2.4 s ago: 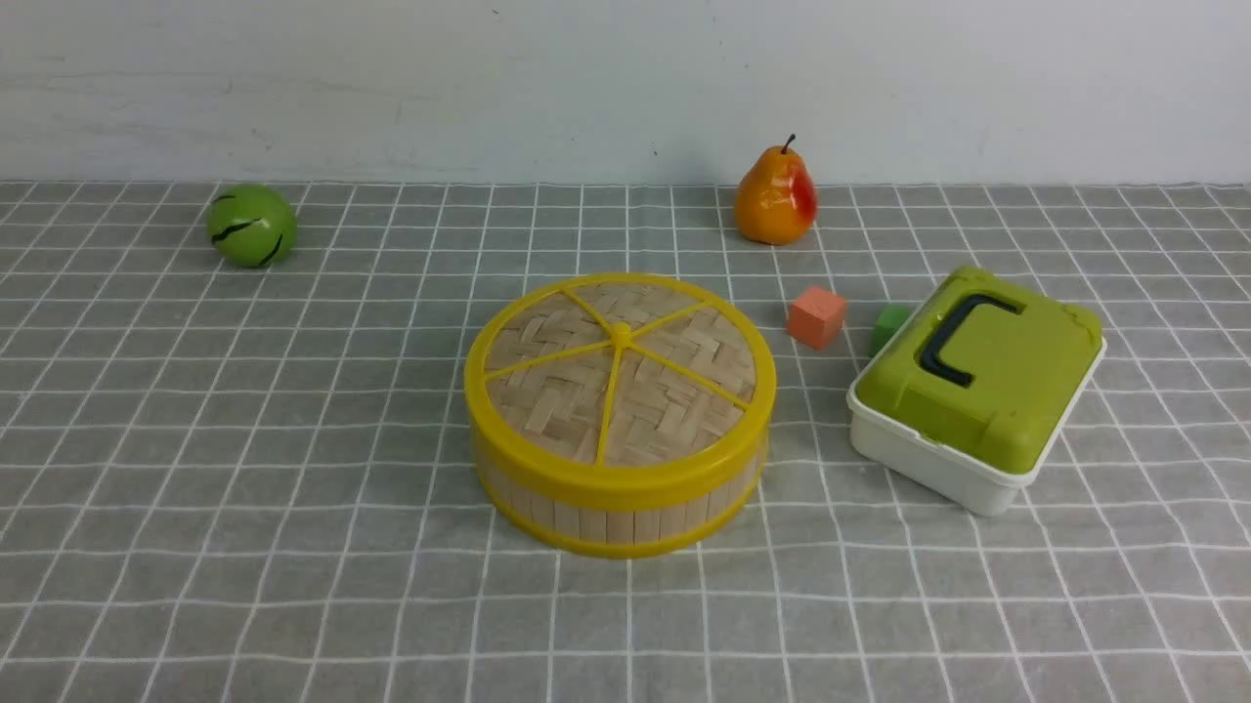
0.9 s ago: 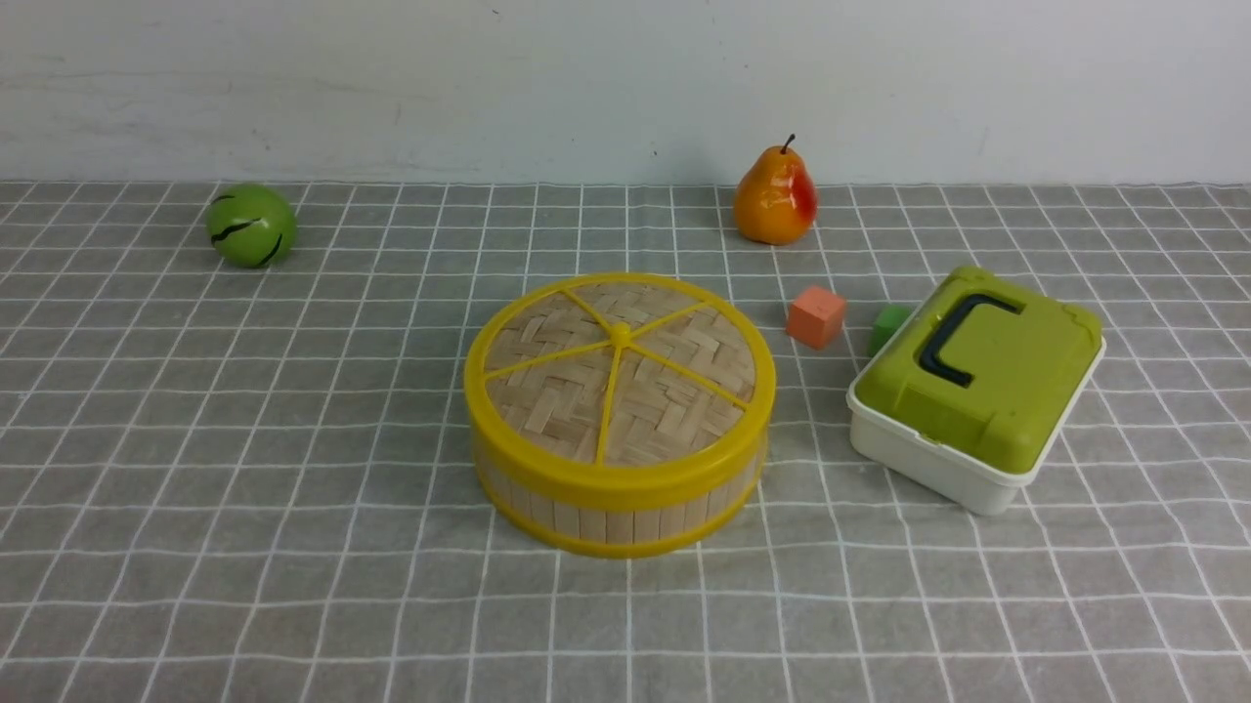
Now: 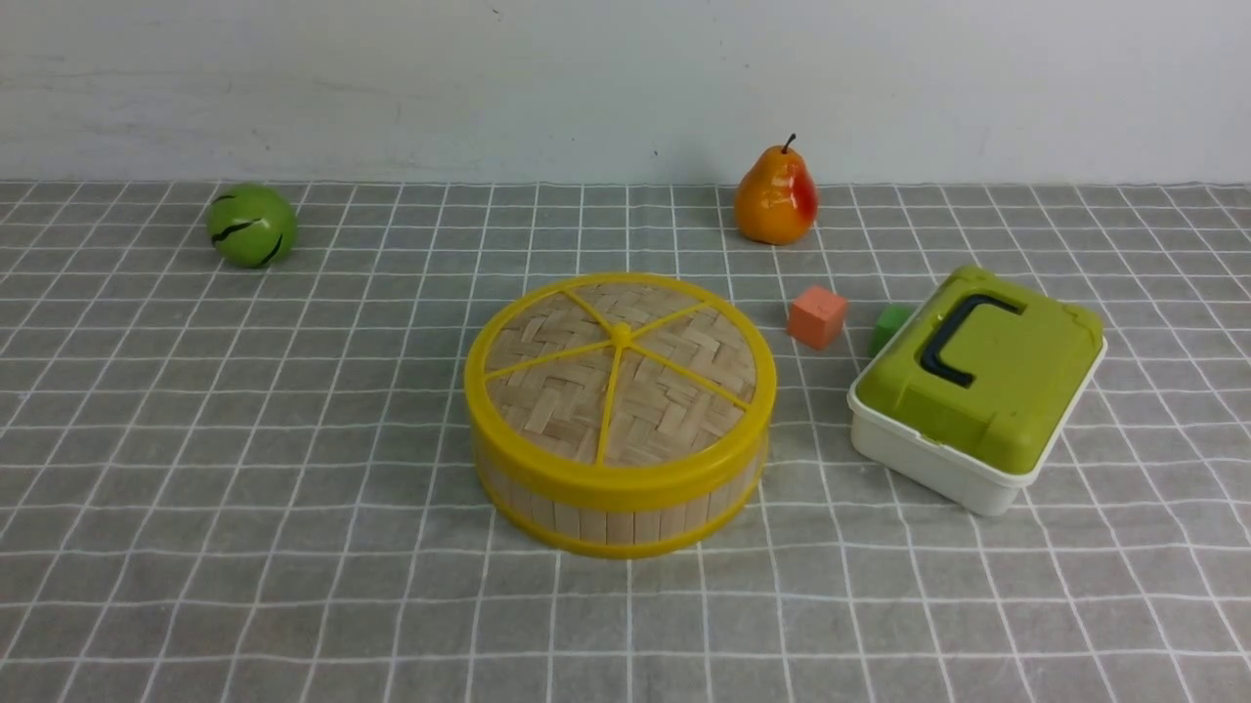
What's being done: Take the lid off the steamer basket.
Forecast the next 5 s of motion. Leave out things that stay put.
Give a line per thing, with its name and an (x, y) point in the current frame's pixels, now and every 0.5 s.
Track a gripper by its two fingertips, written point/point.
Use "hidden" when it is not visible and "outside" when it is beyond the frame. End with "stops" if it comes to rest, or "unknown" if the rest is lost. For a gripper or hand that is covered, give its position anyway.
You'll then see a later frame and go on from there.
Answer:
yellow-rimmed woven steamer lid: (620, 379) (620, 379) (620, 379) (620, 379) (620, 379) (620, 379) (614, 371) (323, 82) (278, 363) (301, 434) (301, 434)
robot's left gripper: outside outside (333, 140)/(333, 140) (630, 268)/(630, 268) (618, 311)/(648, 328) (610, 331)/(644, 344) (611, 318)/(627, 323) outside (242, 314)/(261, 312) (275, 390)/(306, 382) (169, 28)/(208, 13)

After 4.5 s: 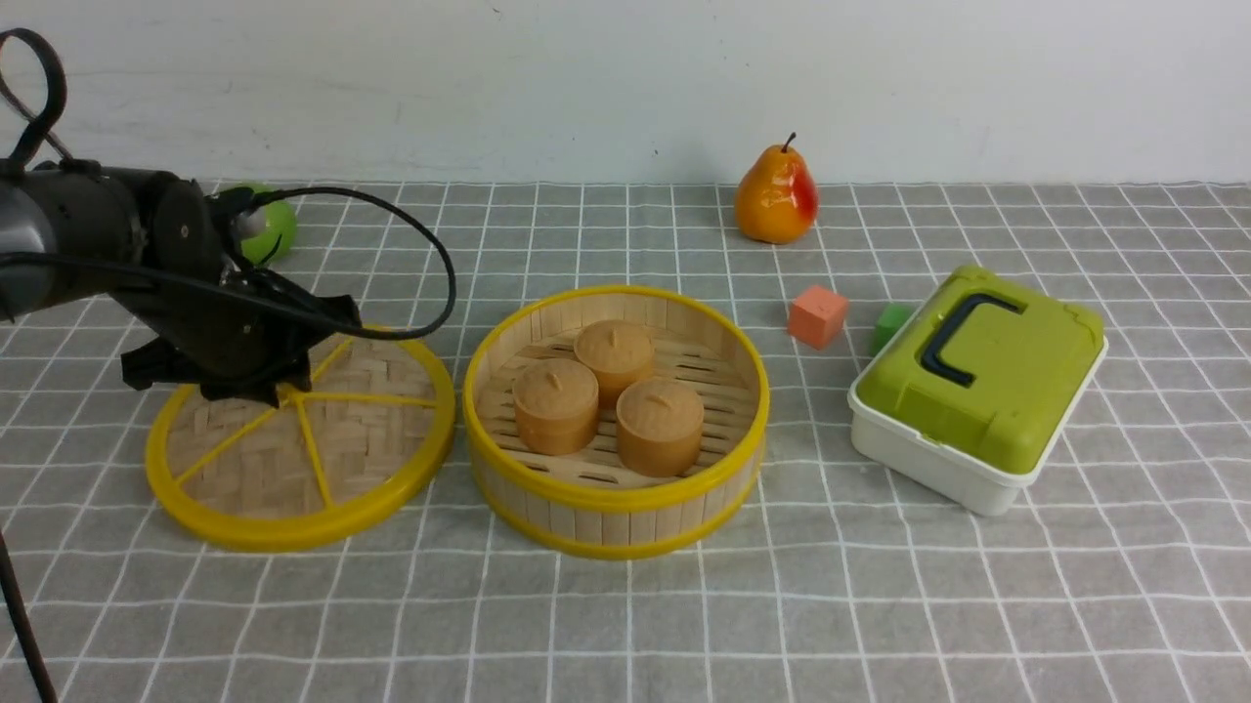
robot's left gripper: (275, 390)/(306, 382) (169, 28)/(208, 13) (193, 204)/(193, 204) (109, 338)/(109, 338) (103, 340)/(103, 340) (110, 355)/(110, 355) outside outside stops

